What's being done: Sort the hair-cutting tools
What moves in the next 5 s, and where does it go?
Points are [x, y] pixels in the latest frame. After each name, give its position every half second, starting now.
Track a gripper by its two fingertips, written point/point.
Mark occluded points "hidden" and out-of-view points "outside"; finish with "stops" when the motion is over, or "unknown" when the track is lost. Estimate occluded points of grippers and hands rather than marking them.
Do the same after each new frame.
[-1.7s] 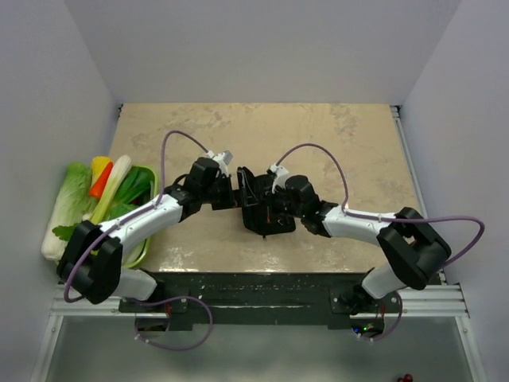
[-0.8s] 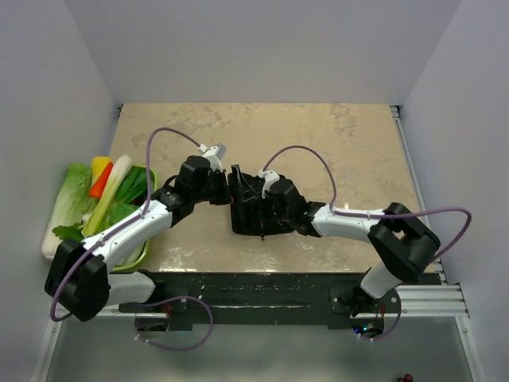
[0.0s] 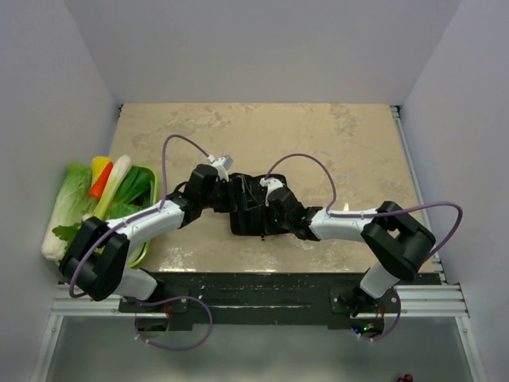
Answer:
robot's right gripper: [260, 224]/[260, 224] [260, 227]/[260, 227] [261, 239]/[261, 239] [262, 230]/[262, 230] [260, 227]/[260, 227] [259, 222]/[259, 222] [260, 223]/[260, 223] [262, 230]/[262, 230] [263, 233]/[263, 233] [261, 225]/[261, 225] [264, 223]/[264, 223]

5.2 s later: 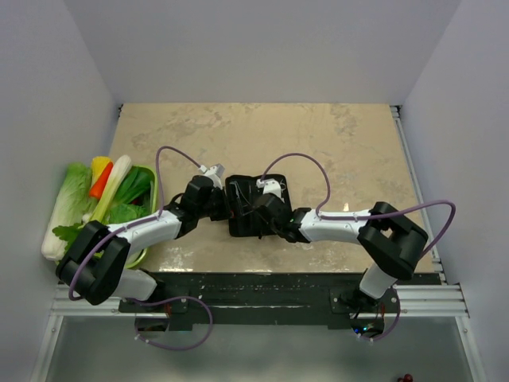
black zippered scissors case: [259, 205] [259, 205] [259, 205] [259, 207] [260, 211] [260, 211] [260, 211] [269, 210] [278, 209] stops
robot's left gripper: [232, 212]/[252, 209] [232, 212]/[252, 209] [232, 212]/[252, 208] [232, 214]/[252, 209] [230, 204]/[251, 201] [217, 206]/[240, 202] [228, 210]/[249, 208] [246, 205]/[263, 205] [275, 201]/[289, 204] [282, 211]/[297, 213] [282, 206]/[298, 208]
robot's right gripper: [263, 223]/[263, 223] [262, 222]/[262, 222] [263, 226]/[263, 226] [263, 235]/[263, 235] [277, 224]/[277, 224] [299, 216]/[299, 216] [301, 221]/[301, 221] [300, 223]/[300, 223] [308, 219]/[308, 219] [312, 213]/[312, 213] [296, 218]/[296, 218]

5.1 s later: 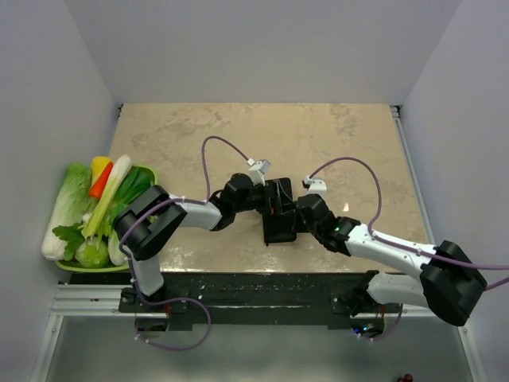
black zippered scissors case: [279, 211] [279, 211] [279, 211] [279, 212] [281, 211] [283, 209] [285, 208] [287, 205] [282, 197] [268, 189] [248, 180]
robot's left gripper: [281, 205]/[297, 207] [268, 204]/[287, 204] [246, 214]/[268, 213] [263, 210]/[281, 210] [267, 211]/[282, 212] [274, 211]/[286, 213] [286, 209]/[294, 212] [286, 213]/[290, 213] [281, 207]/[285, 207] [262, 188]/[266, 187] [244, 183]/[249, 181]
robot's right gripper: [293, 217]/[293, 217] [289, 219]/[289, 219] [290, 219]/[290, 219] [292, 219]/[292, 219] [293, 220]/[293, 220] [295, 220]/[295, 220] [297, 220]/[297, 220] [297, 220]/[297, 220] [280, 234]/[283, 233] [270, 233]/[274, 232] [257, 225]/[260, 225]

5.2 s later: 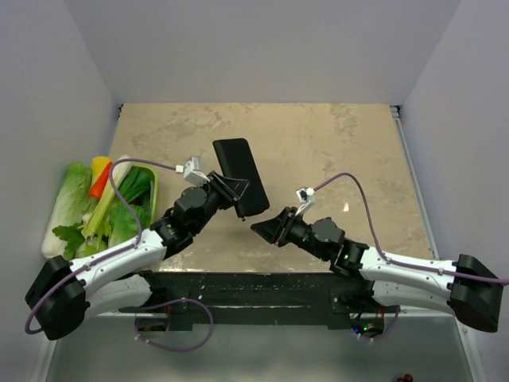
black zippered scissors case: [241, 177] [238, 177] [237, 177] [237, 177] [236, 178] [236, 178] [237, 181] [240, 185] [241, 188] [238, 188] [234, 189]
robot's left gripper: [242, 183]/[247, 180] [240, 183]/[244, 181] [239, 183]/[243, 180] [239, 183]/[243, 180] [238, 182]/[242, 180] [237, 183]/[241, 181] [237, 185]/[242, 183] [241, 192]/[245, 190] [244, 194]/[248, 193] [243, 196]/[248, 196] [238, 197]/[242, 196]
robot's right gripper: [252, 226]/[255, 225] [241, 220]/[244, 219] [241, 221]/[244, 221] [239, 223]/[243, 222] [237, 221]/[240, 220] [236, 220]/[237, 220] [236, 222]/[236, 222] [239, 232]/[239, 232] [246, 235]/[246, 235] [250, 239]/[250, 239] [251, 236]/[251, 236]

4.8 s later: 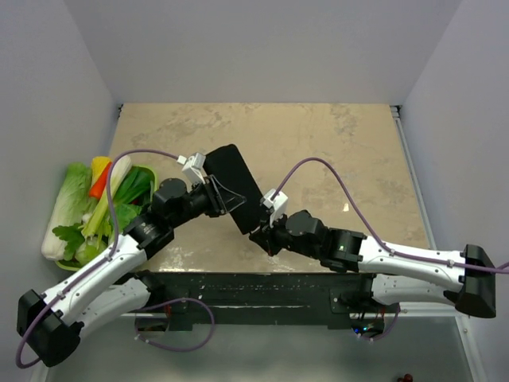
black zippered scissors case: [235, 189] [231, 189] [227, 185] [219, 187] [221, 185] [222, 171] [223, 169] [223, 169] [223, 170] [225, 173] [229, 179]
robot's left gripper: [239, 197]/[243, 196] [234, 199]/[238, 198] [229, 196]/[233, 196] [224, 199]/[227, 200] [226, 197]/[229, 198] [227, 182]/[231, 181] [228, 179]/[231, 178] [230, 182]/[233, 181] [229, 182]/[232, 181] [229, 183]/[233, 182] [234, 192]/[237, 191]
robot's right gripper: [252, 238]/[252, 238] [248, 235]/[248, 235] [251, 228]/[251, 228] [298, 208]/[298, 208] [288, 218]/[296, 216] [258, 239]/[266, 233] [243, 223]/[252, 215] [241, 220]/[249, 213] [242, 215]/[243, 214] [243, 216]/[244, 215] [251, 223]/[251, 222]

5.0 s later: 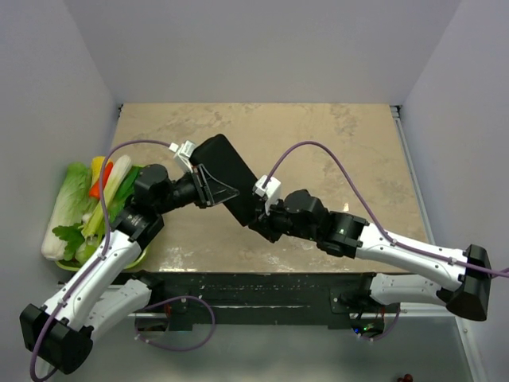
black zippered scissors case: [229, 180] [231, 178] [236, 178] [236, 175] [234, 169] [279, 186] [275, 191] [301, 186] [306, 205] [279, 231] [275, 234]
robot's left gripper: [234, 192]/[237, 191] [236, 192]/[240, 192] [237, 194]/[240, 195] [237, 193]/[239, 194] [233, 192]/[235, 194] [230, 213]/[230, 213] [232, 213]/[232, 213] [236, 213]/[236, 213] [236, 215]/[236, 215] [235, 219]/[235, 219] [240, 222]/[240, 222]
robot's right gripper: [251, 223]/[252, 223] [256, 220]/[256, 220] [260, 221]/[260, 221] [265, 214]/[265, 214] [264, 208]/[265, 207] [285, 187]/[285, 186] [281, 192]/[281, 192] [304, 153]/[304, 152] [266, 210]/[266, 210] [249, 252]/[261, 239] [270, 224]/[292, 217]

